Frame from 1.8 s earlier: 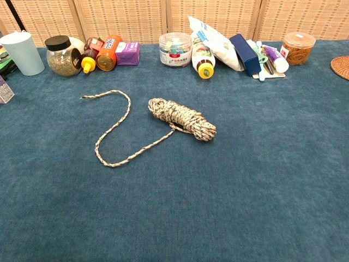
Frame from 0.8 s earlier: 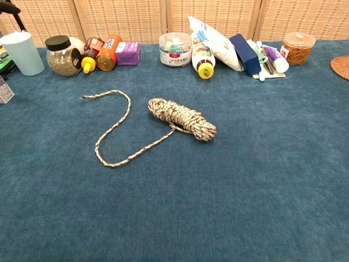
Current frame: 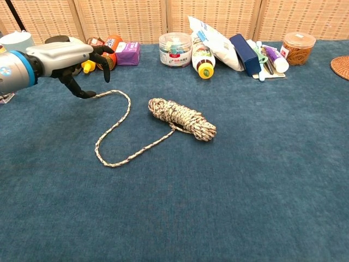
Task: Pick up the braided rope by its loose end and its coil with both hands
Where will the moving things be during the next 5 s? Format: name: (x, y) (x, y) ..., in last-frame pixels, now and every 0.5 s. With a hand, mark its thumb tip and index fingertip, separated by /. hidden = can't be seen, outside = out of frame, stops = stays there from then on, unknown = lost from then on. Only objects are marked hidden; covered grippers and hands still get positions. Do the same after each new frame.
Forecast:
left robot hand: (96, 94)/(108, 82) (119, 100)/(129, 92) (122, 104)/(131, 96) (124, 107)/(132, 100) (125, 109)/(130, 105) (127, 109)/(131, 106) (127, 110)/(130, 107) (125, 105)/(127, 104) (116, 97)/(117, 96) (98, 86)/(100, 86) (85, 74)/(88, 73)
right robot hand: outside outside outside outside outside outside outside outside outside (348, 120)/(339, 61) (308, 129)/(275, 69)

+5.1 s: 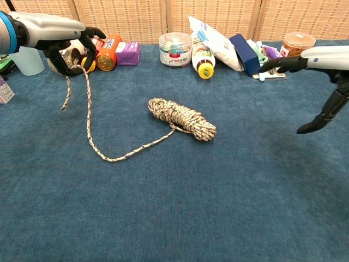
coiled braided rope: (164, 118) (163, 117) (162, 115) (163, 113) (166, 109) (165, 110) (166, 109) (173, 100) (179, 95) (183, 98) (184, 103)
left robot hand: (83, 71)/(86, 70) (72, 61)/(74, 60) (62, 53)/(65, 52) (59, 49)/(62, 48) (58, 47)/(61, 46) (58, 49)/(61, 48) (53, 45)/(55, 44) (57, 40)/(60, 39) (80, 17)/(83, 15) outside outside
right robot hand: (297, 132)/(259, 71) (245, 136)/(218, 78) (205, 142)/(185, 88) (196, 142)/(179, 90) (197, 129)/(182, 79) (196, 129)/(183, 85) (194, 123)/(190, 102) (201, 111)/(199, 96) (206, 105)/(203, 90) (202, 111)/(197, 95) (197, 117)/(190, 101)

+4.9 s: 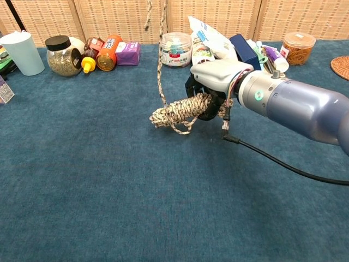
coiled braided rope: (185, 104) (183, 103) (173, 71) (187, 27) (216, 10) (229, 19) (239, 29) (245, 39) (233, 56) (223, 69) (206, 68)
left robot hand: outside outside (160, 10)/(161, 8) (152, 30)/(154, 28) (142, 55)/(144, 53) (140, 64)/(142, 62) (139, 66)/(141, 63) (143, 62)/(146, 59) (173, 49)/(176, 45) (203, 8)/(206, 4) (191, 16)/(193, 12)
right robot hand: (198, 117)/(191, 101) (195, 116)/(187, 99) (184, 90)/(180, 64) (186, 44)/(189, 18) (206, 17)/(214, 0) (231, 27)/(240, 8) (247, 40)/(256, 23) (252, 51)/(261, 34) (249, 60)/(254, 42) (237, 79)/(239, 59) (217, 81)/(222, 58)

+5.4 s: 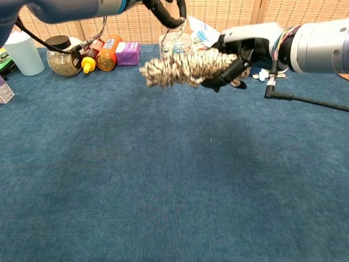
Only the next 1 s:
coiled braided rope: (192, 67) (192, 34) (201, 21)
left robot hand: (182, 22)/(184, 19) (170, 41)/(173, 35) (162, 46)/(173, 28)
right robot hand: (201, 83)/(208, 58) (198, 52)/(210, 25) (207, 39)/(220, 12)

